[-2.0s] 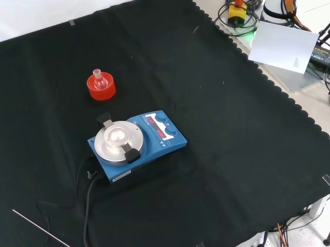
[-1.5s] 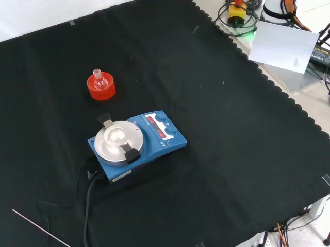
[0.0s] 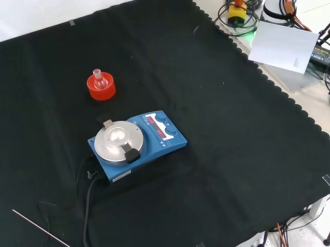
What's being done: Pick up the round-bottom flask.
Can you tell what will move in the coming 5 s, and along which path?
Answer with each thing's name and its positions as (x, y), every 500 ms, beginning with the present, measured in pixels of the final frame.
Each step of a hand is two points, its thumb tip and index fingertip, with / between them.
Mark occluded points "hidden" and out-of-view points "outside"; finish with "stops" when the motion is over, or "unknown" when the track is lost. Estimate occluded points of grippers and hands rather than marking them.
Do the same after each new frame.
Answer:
white robot hand: outside outside (129, 12)/(100, 4) (121, 26)/(93, 18) (114, 39)/(86, 32) (109, 50)/(82, 43) (107, 60)/(80, 52) (105, 66)/(78, 58) (103, 69)/(76, 62) (102, 72)/(77, 66) (103, 75)/(84, 72)

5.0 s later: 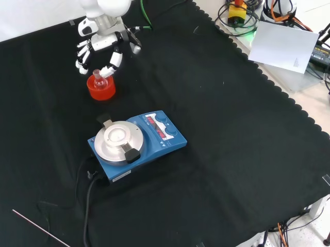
clear round-bottom flask: (100, 81) (101, 82) (101, 82) (101, 82) (101, 83) (101, 83) (99, 80) (96, 77) (93, 74) (94, 69) (96, 64)
white robot hand: (103, 75)/(84, 72) (106, 79)/(87, 76) (106, 80)/(91, 77) (107, 81)/(89, 77) (107, 82)/(89, 78) (108, 83)/(93, 78) (107, 80)/(96, 75) (106, 74)/(96, 70) (105, 69)/(96, 64) (107, 63)/(98, 59) (109, 58)/(100, 54)

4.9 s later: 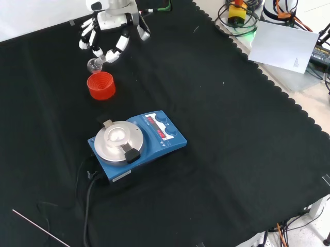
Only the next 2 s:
clear round-bottom flask: (95, 64) (98, 62) (102, 65) (104, 66) (105, 67)
white robot hand: (109, 59)/(100, 55) (111, 56)/(102, 52) (114, 57)/(105, 54) (116, 57)/(107, 55) (118, 58)/(108, 56)

